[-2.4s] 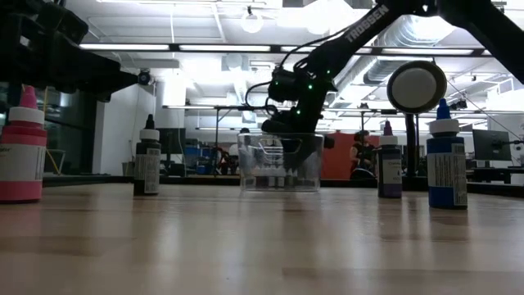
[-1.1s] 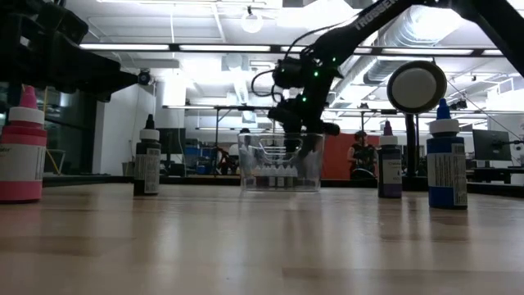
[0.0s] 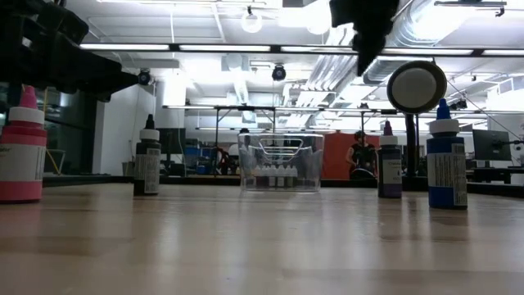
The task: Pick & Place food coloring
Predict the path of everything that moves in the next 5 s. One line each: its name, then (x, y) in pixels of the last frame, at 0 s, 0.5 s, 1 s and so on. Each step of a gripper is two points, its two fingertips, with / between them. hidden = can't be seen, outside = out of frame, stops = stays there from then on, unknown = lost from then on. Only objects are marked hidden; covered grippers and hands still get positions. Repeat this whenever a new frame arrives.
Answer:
purple food coloring bottle: (390, 163) (390, 163) (390, 163) (390, 163) (390, 163) (390, 163) (390, 163) (391, 163) (384, 135) (357, 82) (339, 63)
robot's right gripper: (358, 70)/(357, 77) (390, 72)/(389, 80) (385, 111)/(391, 116) (378, 124)/(392, 129) (378, 140)/(399, 145) (378, 146)/(397, 149) (382, 146)/(394, 148) (385, 146)/(393, 148) (381, 127)/(388, 130) (358, 63)/(364, 69) (346, 47)/(352, 53)

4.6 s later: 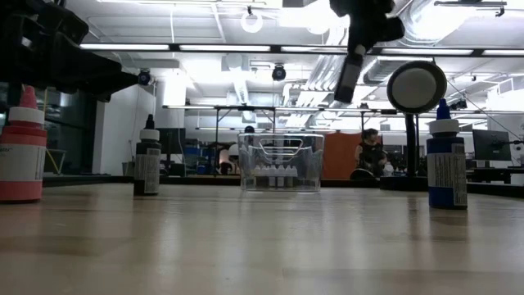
purple food coloring bottle: (350, 70) (336, 61) (307, 77) (282, 99) (270, 136) (263, 155) (260, 162) stops
robot's right gripper: (352, 55)/(358, 61) (339, 45)/(344, 51) (302, 55)/(307, 61) (284, 80)/(288, 83) (270, 116)/(272, 118) (262, 144)/(264, 144) (259, 147)/(261, 148) (261, 150)/(267, 149) (260, 118)/(267, 119) (258, 61)/(264, 71) (236, 21)/(234, 42)

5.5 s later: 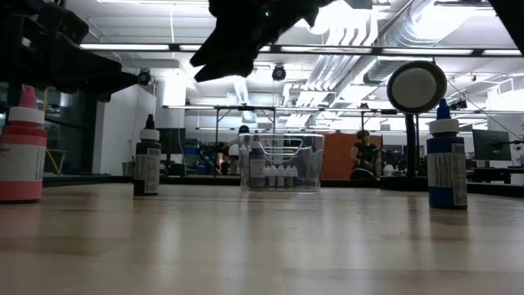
purple food coloring bottle: (257, 165) (257, 165) (256, 165) (242, 164) stops
clear plastic bin: (281, 162) (281, 162) (278, 162) (264, 162) stops
robot's right gripper: (191, 62)/(195, 77) (191, 95)/(197, 104) (184, 115)/(194, 126) (153, 121)/(165, 129) (152, 130)/(168, 135) (142, 119)/(166, 129) (155, 120)/(186, 132) (137, 128)/(170, 135) (130, 128)/(163, 134) (128, 126)/(160, 133) (124, 134)/(155, 141)

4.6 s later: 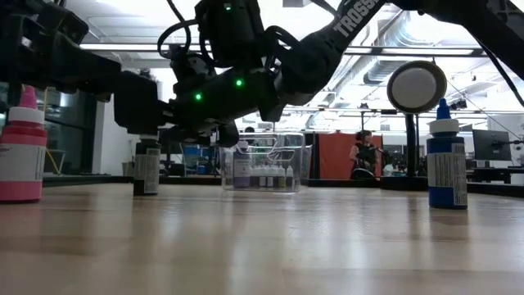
black food coloring bottle: (147, 159) (142, 159) (139, 159) (139, 159) (138, 158) (135, 157) (134, 158) (150, 141) (187, 101) (224, 76) (273, 88)
robot's right gripper: (129, 127)/(160, 134) (115, 135)/(147, 143) (119, 135)/(149, 141) (123, 136)/(140, 140) (122, 134)/(137, 138) (120, 132)/(134, 135) (119, 133)/(132, 136) (125, 132)/(138, 135) (164, 84)/(176, 90) (209, 53)/(219, 57) (263, 74)/(272, 77)

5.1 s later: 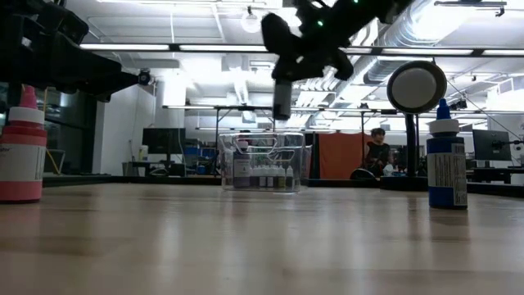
black food coloring bottle: (283, 92) (281, 100) (279, 112) (277, 129) (270, 147) (263, 157) (262, 160) stops
robot's right gripper: (270, 76)/(280, 79) (279, 90)/(287, 93) (268, 95)/(274, 97) (273, 115)/(277, 117) (257, 129)/(262, 131) (250, 143)/(255, 145) (251, 145)/(264, 148) (250, 138)/(265, 142) (256, 101)/(268, 107) (213, 76)/(224, 94) (124, 80)/(145, 101)

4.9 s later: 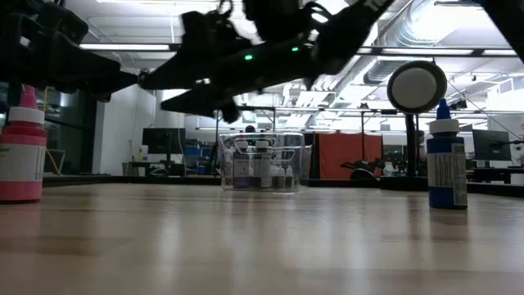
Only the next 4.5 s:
robot's right gripper: (141, 81)/(160, 102) (65, 87)/(95, 108) (53, 97)/(87, 117) (6, 87)/(49, 110) (12, 97)/(56, 116) (0, 92)/(44, 110) outside/(31, 119) outside/(32, 119) (8, 115)/(26, 121) (7, 118)/(24, 123)

